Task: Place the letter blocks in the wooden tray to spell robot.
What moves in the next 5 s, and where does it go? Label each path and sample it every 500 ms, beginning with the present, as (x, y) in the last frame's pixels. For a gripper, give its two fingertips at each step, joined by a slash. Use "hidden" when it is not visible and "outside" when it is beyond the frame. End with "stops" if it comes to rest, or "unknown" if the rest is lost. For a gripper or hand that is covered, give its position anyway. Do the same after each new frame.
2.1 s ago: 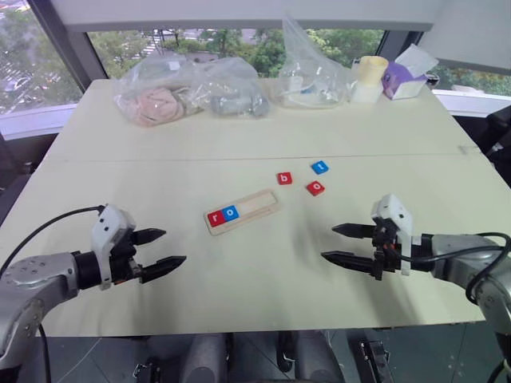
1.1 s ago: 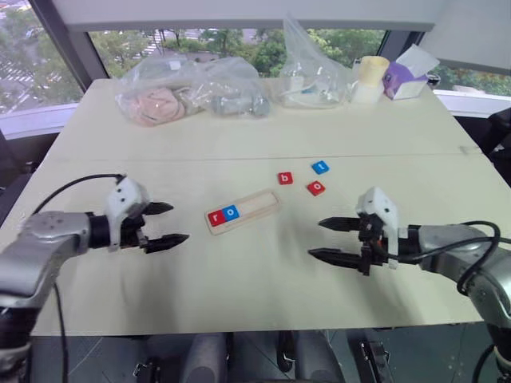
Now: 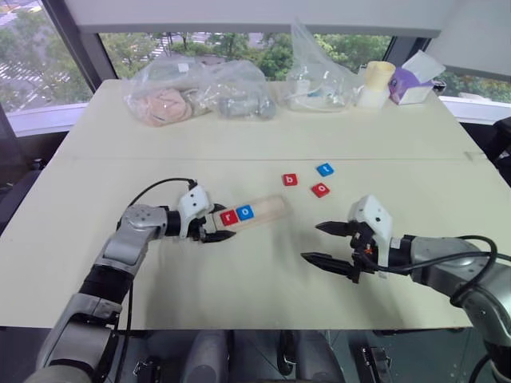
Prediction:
wooden tray: (251, 214) (263, 229) (251, 229) (252, 229) (246, 229) stops
red letter r block: (229, 217) (237, 225) (227, 227) (228, 227) (222, 227) stops
blue letter o block: (244, 212) (255, 226) (244, 226) (244, 226) (239, 226) stops
red letter b block: (290, 180) (290, 180) (277, 178) (278, 178) (275, 172) (306, 169) (325, 221) (324, 223) (322, 223) (318, 218) (282, 205)
red letter o block: (320, 190) (320, 190) (307, 187) hidden hidden (305, 186) (301, 185) stops
blue letter t block: (325, 170) (325, 170) (311, 167) hidden (305, 165) hidden (305, 164) stops
left gripper: (227, 208)/(236, 233) (240, 210)/(238, 243) (217, 212)/(220, 243) (183, 174)/(205, 199) (174, 178)/(200, 201) (202, 191)/(222, 221) (230, 211)/(241, 248) (223, 218)/(231, 256) (221, 219)/(226, 260) (210, 220)/(216, 259) (189, 215)/(197, 250)
right gripper: (315, 227)/(300, 255) (326, 226)/(309, 252) (314, 193)/(293, 211) (285, 169)/(263, 185) (281, 166)/(262, 175) (313, 165)/(299, 171) (335, 209)/(319, 215) (350, 187)/(328, 200) (341, 209)/(331, 235) (322, 210)/(318, 227) (288, 197)/(286, 214)

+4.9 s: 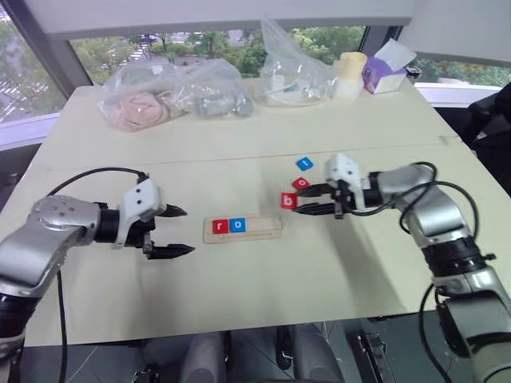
red letter b block: (289, 201) (256, 222) (252, 222) (248, 224) stops
red letter o block: (301, 184) (300, 184) (300, 184) (300, 184) (302, 185) (306, 186) (300, 185) (310, 182) (331, 185) (325, 225) (326, 227)
left gripper: (188, 214)/(196, 248) (194, 222)/(204, 258) (194, 222)/(205, 256) (193, 221)/(204, 255) (197, 211)/(209, 244) (202, 187)/(219, 220) (214, 178)/(232, 208) (217, 189)/(234, 219) (223, 202)/(236, 236) (236, 216)/(245, 253) (226, 223)/(231, 263)
right gripper: (295, 193)/(292, 210) (261, 213)/(261, 229) (256, 213)/(255, 229) (252, 215)/(250, 232) (267, 203)/(260, 219) (309, 166)/(288, 182) (319, 174)/(293, 190) (316, 174)/(295, 190) (338, 179)/(322, 188) (334, 215)/(315, 223) (346, 200)/(328, 227)

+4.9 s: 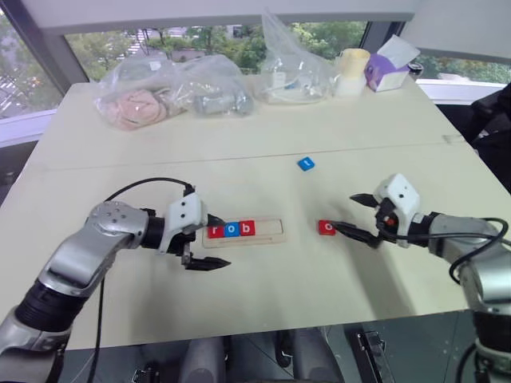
red letter o block: (327, 227) (325, 227) (315, 218) (283, 221) (267, 224) stops
left gripper: (226, 223)/(232, 263) (225, 221)/(230, 263) (220, 219)/(225, 259) (212, 226)/(219, 263) (209, 228)/(218, 265) (209, 224)/(218, 260) (209, 221)/(219, 258) (210, 220)/(220, 256) (216, 210)/(228, 244) (217, 181)/(235, 212) (217, 178)/(236, 208)
right gripper: (350, 197)/(328, 223) (332, 211)/(326, 243) (320, 211)/(315, 227) (287, 213)/(285, 230) (270, 215)/(268, 232) (261, 199)/(262, 227) (262, 201)/(262, 233) (261, 198)/(261, 230) (270, 164)/(262, 193) (301, 156)/(284, 171) (308, 156)/(295, 169)

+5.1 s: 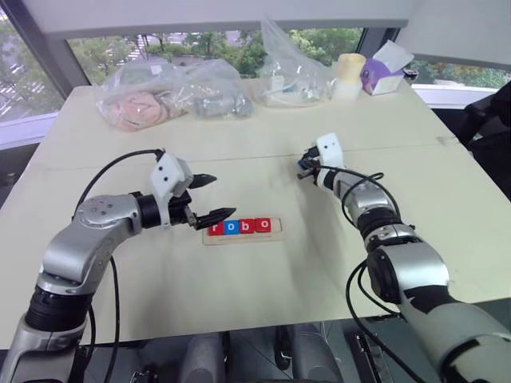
blue letter t block: (303, 164) (305, 164) (314, 184) (326, 209) (326, 223) (325, 227) (325, 231) (311, 227) (288, 223) (280, 223) (274, 223)
left gripper: (217, 179)/(236, 209) (219, 180)/(237, 210) (225, 195)/(240, 227) (234, 213)/(244, 249) (236, 214)/(245, 252) (231, 217)/(239, 255) (227, 219)/(233, 257) stops
right gripper: (308, 156)/(297, 169) (311, 156)/(294, 168) (319, 177)/(304, 188) (331, 204)/(318, 214) (330, 218)/(319, 228) (327, 220)/(321, 233) (324, 222)/(324, 239) (309, 219)/(309, 236) (287, 215)/(286, 231) (279, 214)/(277, 231) (274, 214)/(271, 231)

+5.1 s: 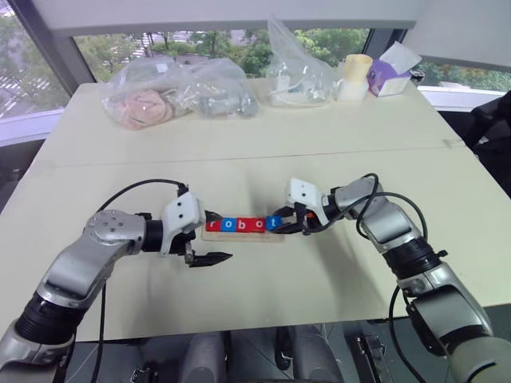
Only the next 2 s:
right gripper: (272, 214)/(269, 231) (269, 207)/(267, 239) (273, 197)/(268, 226) (278, 185)/(269, 212) (283, 174)/(271, 200)

